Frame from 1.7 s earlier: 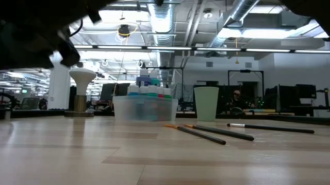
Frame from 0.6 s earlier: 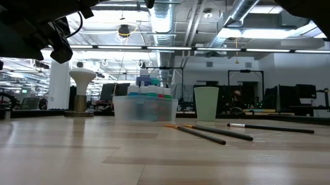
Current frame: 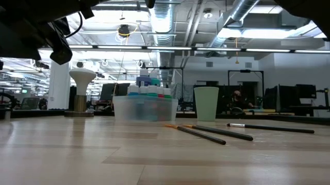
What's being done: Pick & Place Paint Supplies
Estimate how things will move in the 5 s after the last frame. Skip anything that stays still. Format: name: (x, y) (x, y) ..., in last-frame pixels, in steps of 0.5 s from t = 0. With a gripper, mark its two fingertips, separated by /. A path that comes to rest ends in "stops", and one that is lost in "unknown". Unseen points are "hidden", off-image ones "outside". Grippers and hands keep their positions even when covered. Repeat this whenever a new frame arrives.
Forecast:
black paint bottle with white cap: hidden hidden (98, 4) (125, 41) (157, 26) (154, 39) (150, 51) (141, 59) (136, 76) (137, 80) (140, 85)
robot's left gripper: (68, 9)/(68, 9) (68, 9)/(68, 9) (68, 9)/(68, 9) (68, 9)/(68, 9) (70, 12)/(70, 12) (73, 18)/(73, 18) (75, 24)/(75, 24) stops
robot's right gripper: outside outside outside (118, 25)/(125, 28) (155, 10)/(160, 15) (153, 30)/(157, 34) (150, 32)/(155, 37) (133, 38)/(139, 40) (132, 57)/(138, 59) (129, 63)/(135, 64) (133, 67)/(138, 68)

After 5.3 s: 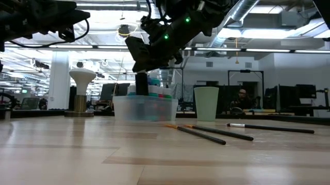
black paint bottle with white cap: (142, 88) (147, 99) (147, 101) stops
robot's right gripper: (135, 71)/(140, 71) (140, 81)/(146, 82) (141, 83)/(146, 84) (140, 83)/(146, 84) (136, 81)/(147, 83) (123, 59)/(136, 61) (128, 21)/(140, 27) (212, 38)/(224, 41) (237, 20)/(241, 31) outside/(243, 14) (245, 48)/(248, 60)

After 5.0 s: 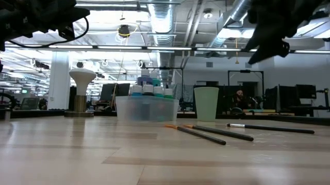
small thin paintbrush: (227, 125) (227, 125) (227, 125) (228, 125) (230, 125) (235, 123) (237, 106) (210, 52) (200, 41) (201, 56) (203, 72)
black paintbrush with silver ferrule: (271, 128) (271, 128) (271, 128) (271, 128) (272, 128) (273, 128) (266, 129) (243, 129) (224, 129) (220, 129) (221, 129)
robot's right gripper: (245, 50)/(249, 63) (250, 78)/(256, 83) (234, 97)/(240, 98) (224, 116)/(231, 115) (226, 129)/(232, 126) (233, 129)/(233, 128) (227, 107)/(227, 107) (200, 23)/(200, 23) (190, 23)/(190, 23) (197, 39)/(197, 39) (198, 57)/(198, 57)

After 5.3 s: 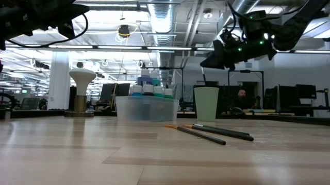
small thin paintbrush: (204, 81) (205, 94) (205, 101) stops
slim black paintbrush with orange bristles: (195, 134) (195, 134) (195, 134) (195, 134) (195, 134) (196, 134) (194, 129) (185, 108) (176, 86) (174, 58) (198, 20)
robot's right gripper: (199, 64)/(200, 65) (199, 58)/(204, 62) (190, 61)/(199, 69) (166, 87)/(182, 91) (158, 118)/(179, 118) (154, 121)/(175, 121) (156, 132)/(177, 132) (166, 134)/(169, 134) (161, 120)/(161, 120) (157, 50)/(157, 50) (191, 2)/(191, 2)

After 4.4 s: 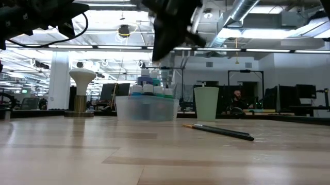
slim black paintbrush with orange bristles: (169, 69) (196, 14) (207, 43) (206, 73) (201, 97) (201, 97) hidden hidden hidden hidden hidden
robot's right gripper: (155, 65)/(155, 65) (186, 1)/(186, 1) (202, 25)/(202, 25) (203, 56)/(203, 56) (198, 61)/(200, 61) (200, 50)/(208, 55) (192, 99)/(207, 101) (192, 126)/(207, 125) (198, 129)/(209, 128) (196, 126)/(208, 126) (194, 113)/(209, 113)

